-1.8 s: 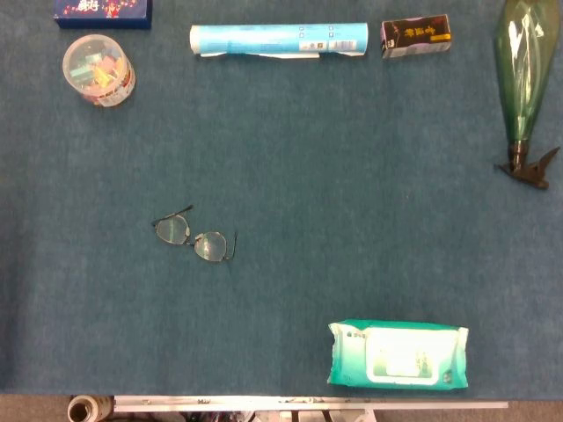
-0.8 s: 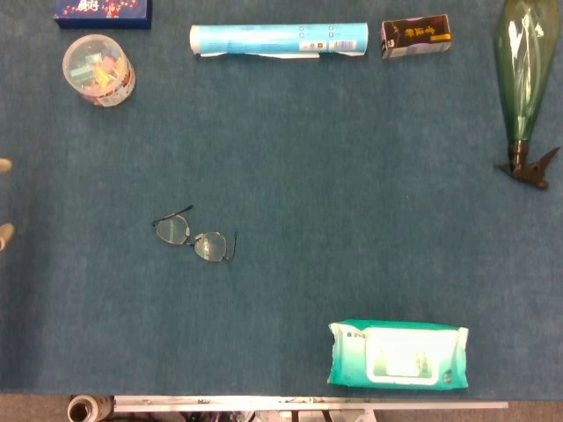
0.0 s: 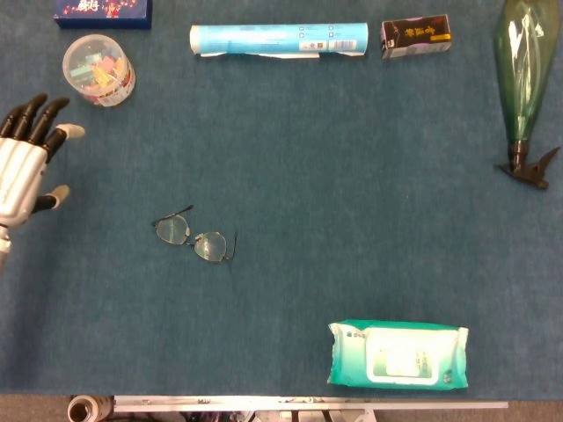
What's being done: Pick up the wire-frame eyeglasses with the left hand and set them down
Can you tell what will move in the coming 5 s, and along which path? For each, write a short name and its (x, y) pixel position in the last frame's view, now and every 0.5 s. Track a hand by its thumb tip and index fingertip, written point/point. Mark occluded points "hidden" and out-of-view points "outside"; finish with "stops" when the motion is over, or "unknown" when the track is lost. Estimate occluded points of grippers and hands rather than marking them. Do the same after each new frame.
left robot hand: (66, 188)/(82, 133) (90, 195)/(109, 140) (119, 201)/(142, 145) (145, 202)/(171, 144) (164, 205)/(192, 147) (179, 213)/(207, 155) (187, 224)/(213, 168) (197, 233)/(221, 178) (203, 237)/(228, 183) (201, 237)/(228, 184) (189, 234)/(216, 180)

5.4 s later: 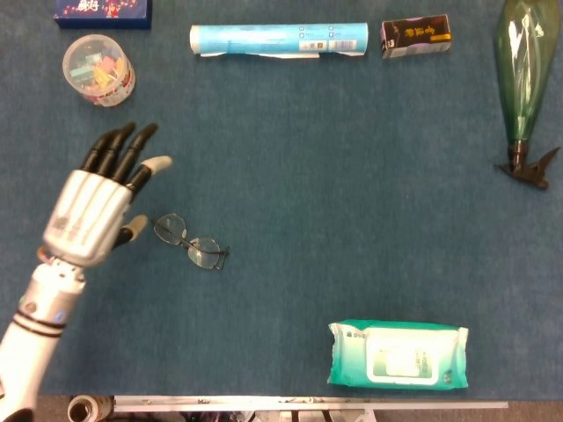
left robot hand: (144, 218)/(169, 161) (155, 248)/(176, 188) (189, 266)/(210, 203) (214, 271)/(236, 207) (233, 272)/(255, 208) (248, 270)/(271, 207) (244, 260)/(265, 197) (232, 251)/(251, 188) (219, 243)/(235, 181) (209, 233)/(223, 171) (205, 232)/(220, 171)

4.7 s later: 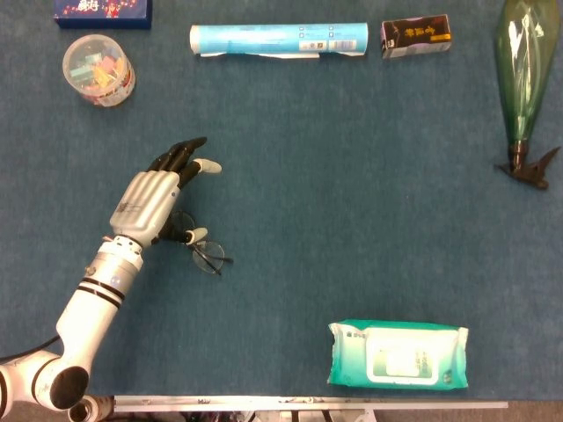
left robot hand: (205, 231)/(220, 169) (205, 233)/(220, 172) (207, 233)/(221, 173) (196, 225)/(213, 164) (166, 214)/(186, 150) (157, 214)/(177, 149) (167, 216)/(187, 149) (172, 222)/(193, 154) (175, 225)/(195, 157) (180, 228)/(201, 160) (180, 231)/(200, 164)

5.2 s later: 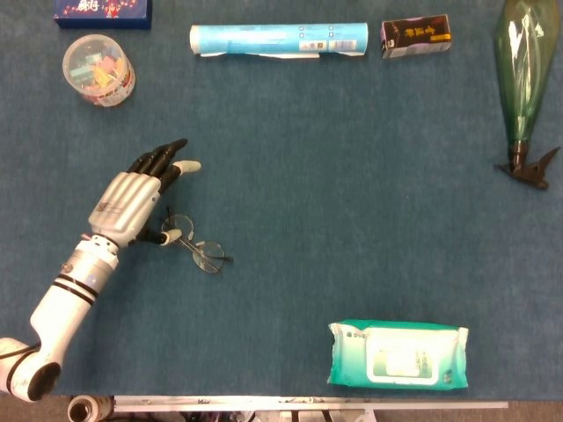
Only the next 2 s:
left robot hand: (179, 232)/(199, 165) (178, 233)/(196, 166) (157, 230)/(175, 159) (101, 229)/(120, 153) outside

